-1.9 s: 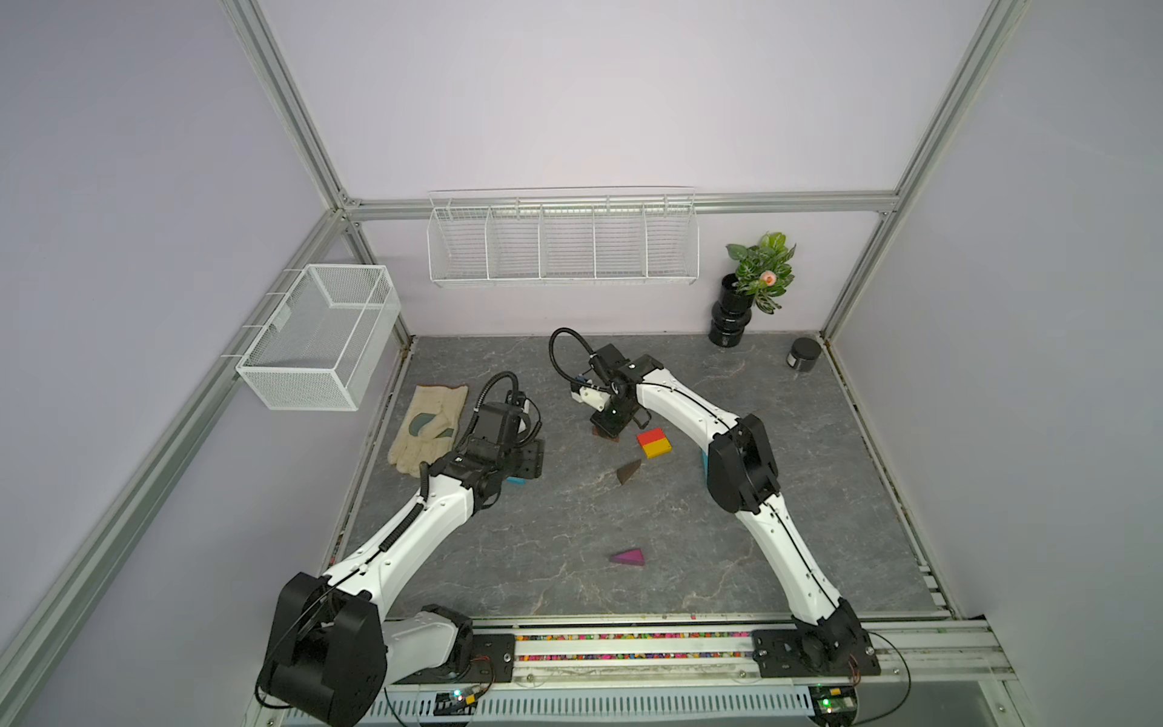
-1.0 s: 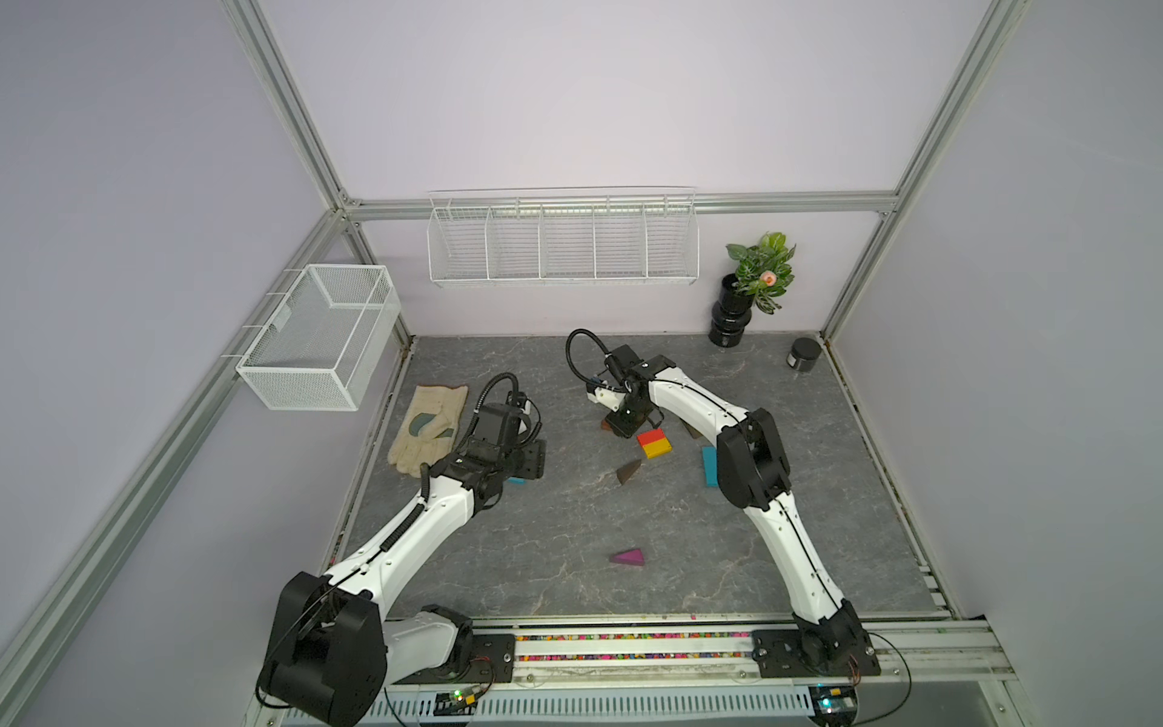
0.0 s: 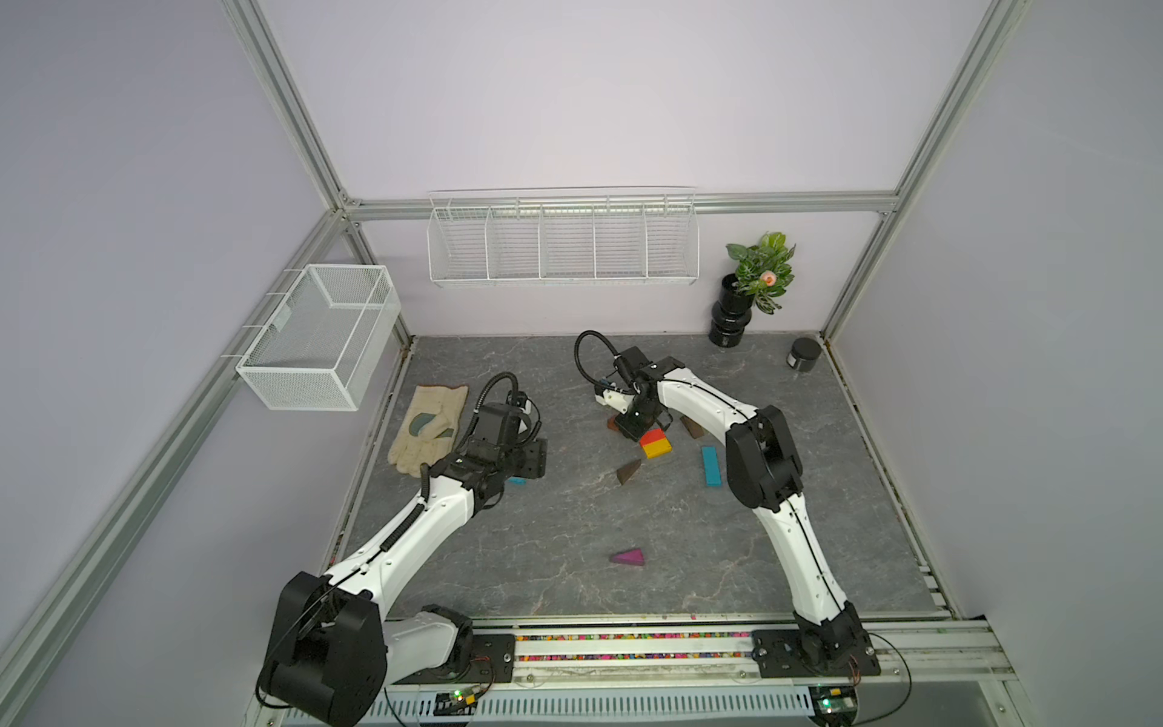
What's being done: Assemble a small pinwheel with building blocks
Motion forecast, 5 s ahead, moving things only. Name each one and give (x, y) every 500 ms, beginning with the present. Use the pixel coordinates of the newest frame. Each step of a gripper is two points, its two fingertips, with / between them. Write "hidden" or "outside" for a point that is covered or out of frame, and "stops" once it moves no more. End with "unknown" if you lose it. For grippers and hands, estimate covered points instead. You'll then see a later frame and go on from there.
dark brown wedge block: (692, 425) (692, 425) (692, 425) (692, 425) (692, 425) (692, 425) (685, 419) (686, 406) (685, 400) stops
robot's left gripper: (513, 445)/(545, 449) (513, 445)/(545, 449) (513, 446)/(546, 450) (526, 427)/(558, 432) (575, 426)/(604, 434) (609, 423)/(638, 433) (644, 414)/(672, 423) (656, 412)/(683, 418) (666, 414)/(687, 418) (681, 408)/(687, 409) (669, 412)/(673, 412)
robot's right gripper: (626, 435)/(629, 432) (626, 434)/(629, 430) (620, 435)/(631, 423) (626, 394)/(649, 376) (683, 422)/(709, 413) (685, 423)/(699, 418) (680, 416)/(689, 418) (676, 399)/(683, 405) (677, 390)/(683, 396) (676, 393)/(682, 399) (678, 394)/(693, 406)

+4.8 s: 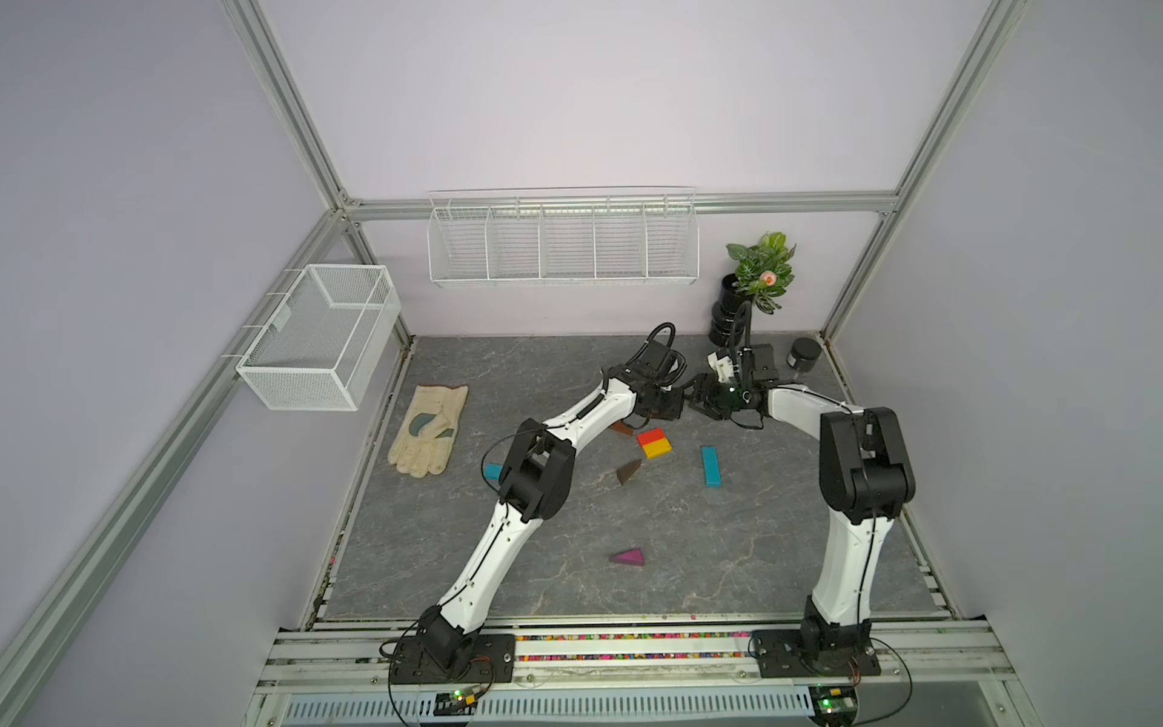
dark brown wedge block: (685, 396) hidden hidden hidden (658, 411) stops
robot's left gripper: (677, 411)/(682, 412) (662, 410)/(667, 410) (659, 417)/(667, 418) (658, 414)/(679, 415) (654, 381)/(679, 382) (569, 421)/(598, 421) (541, 460)/(570, 458) (540, 462)/(570, 459) (534, 463)/(565, 460) (509, 478)/(543, 471) (505, 482)/(539, 474)
robot's right gripper: (675, 392)/(688, 404) (692, 389)/(707, 402) (693, 395)/(709, 408) (697, 397)/(715, 410) (690, 384)/(713, 393) (644, 408)/(670, 408) (654, 412)/(670, 411) (657, 413)/(668, 412) (651, 417)/(677, 413) (638, 530)/(648, 504) (629, 565)/(630, 536)

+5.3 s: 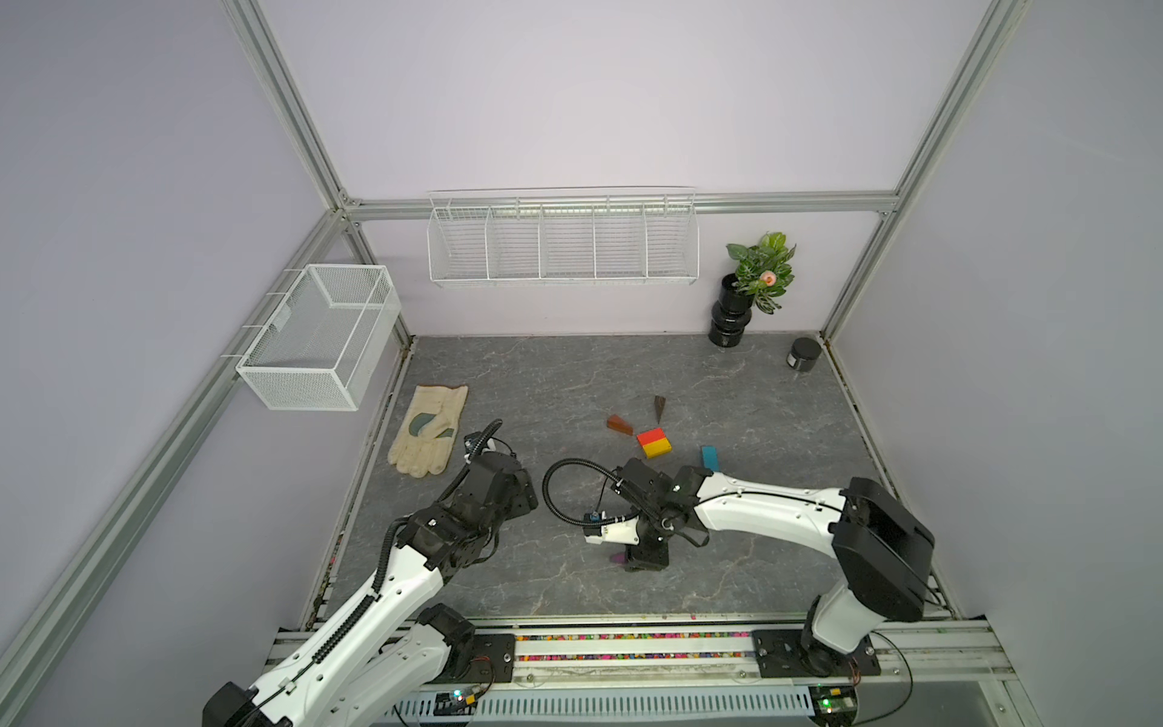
purple wedge block: (627, 556) (636, 543) (677, 482) (687, 456) (687, 455) (688, 452) stops
robot's right gripper: (629, 570)/(629, 546) (641, 552)/(642, 540) (687, 487)/(691, 478) (695, 466)/(704, 451) (694, 465)/(707, 448) (689, 456)/(703, 441) (693, 457)/(707, 441) (694, 458)/(709, 441) (698, 457)/(713, 441) (700, 458)/(718, 442) (707, 463)/(739, 464)

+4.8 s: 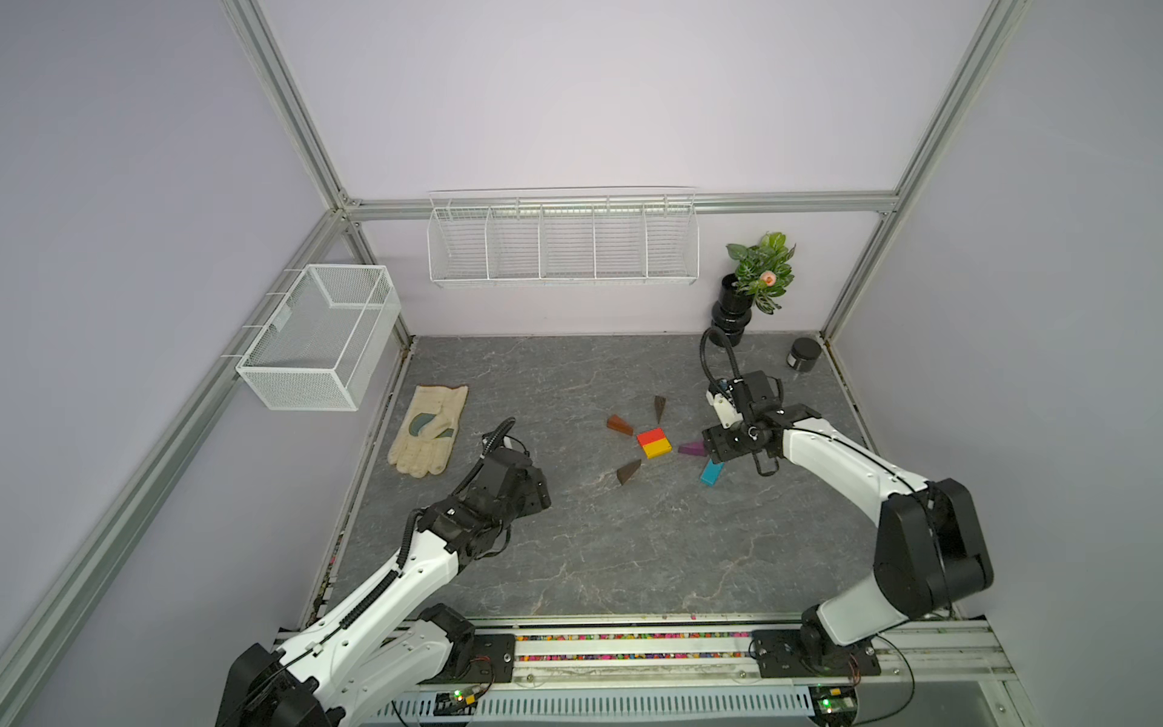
teal rectangular block: (714, 469) (714, 469) (721, 473) (719, 471) (697, 487) (681, 501) (678, 498) (674, 487) (670, 479) stops
robot's right gripper: (706, 447)/(735, 437) (702, 467)/(734, 471) (714, 469)/(727, 471) (721, 476)/(735, 477) (670, 499)/(683, 497) (665, 500)/(687, 496) (666, 489)/(678, 486) (663, 474)/(675, 471) (660, 467)/(672, 465) stops

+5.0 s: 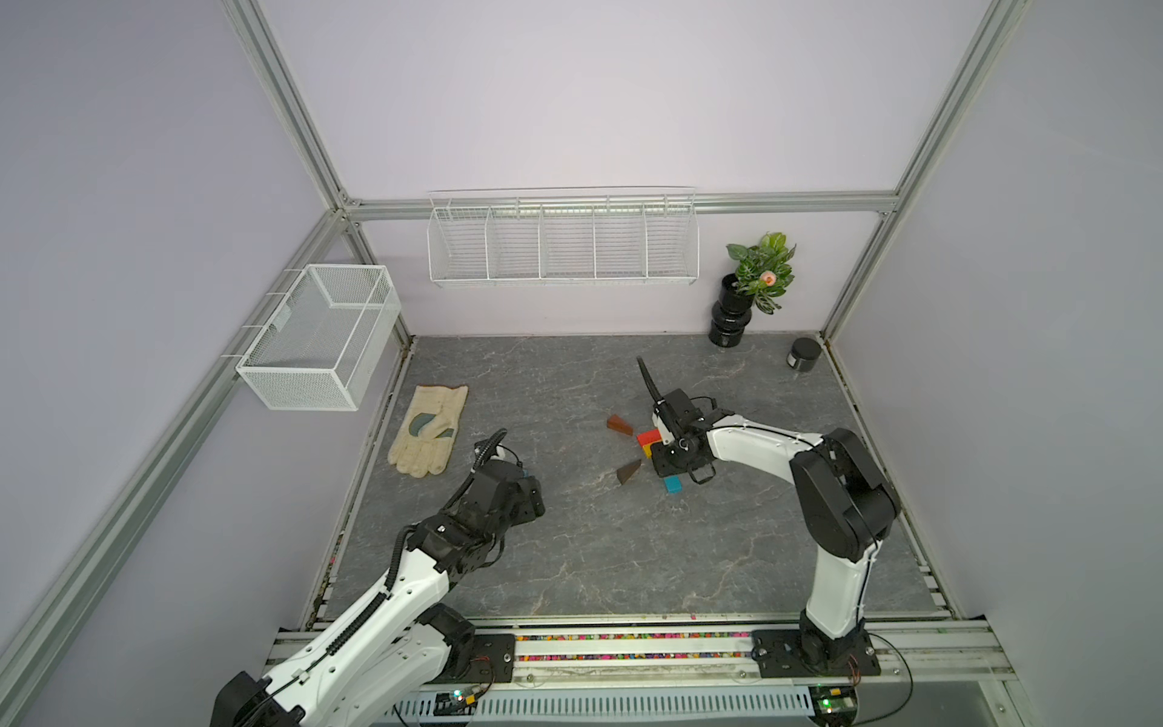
teal rectangular block: hidden hidden hidden hidden (505, 474) (505, 474) (505, 474) (510, 474) (557, 475) (660, 482) (687, 516)
robot's left gripper: (502, 495)/(538, 485) (502, 495)/(538, 485) (502, 495)/(538, 485) (502, 495)/(538, 485) (500, 495)/(535, 484) (437, 495)/(468, 467) (432, 501)/(455, 466) (437, 506)/(460, 471) (440, 498)/(465, 467) (446, 491)/(472, 463) (456, 492)/(481, 466)
robot's right gripper: (656, 468)/(671, 465) (657, 467)/(670, 465) (657, 467)/(671, 464) (656, 466)/(670, 463) (651, 465)/(676, 459) (585, 456)/(608, 437) (512, 483)/(530, 457) (511, 482)/(517, 472) (532, 468)/(540, 458) (656, 493)/(667, 487) (685, 529)/(697, 525)

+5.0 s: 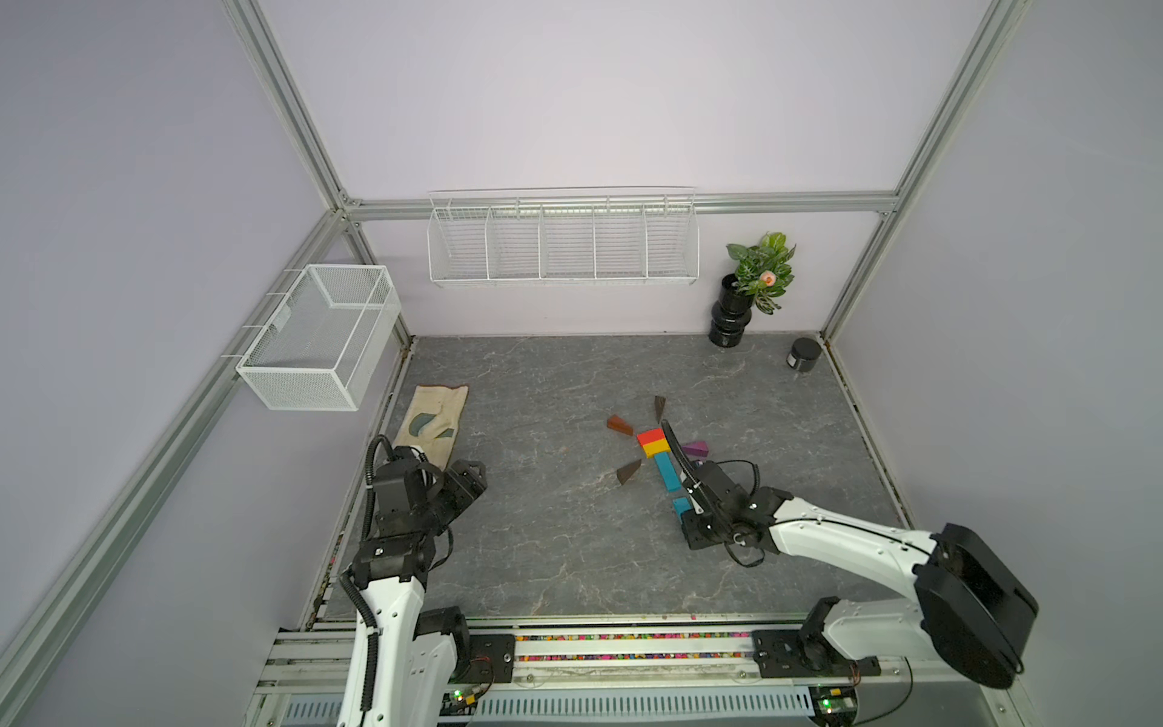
robot's right gripper: (685, 529)/(697, 525) (676, 527)/(699, 523) (681, 521)/(694, 519) (677, 518)/(690, 515) (675, 517)/(692, 514) (676, 499)/(701, 495) (672, 514)/(690, 509) (674, 512)/(689, 507) (675, 510)/(690, 506) (673, 510)/(690, 505) (657, 454)/(681, 448)

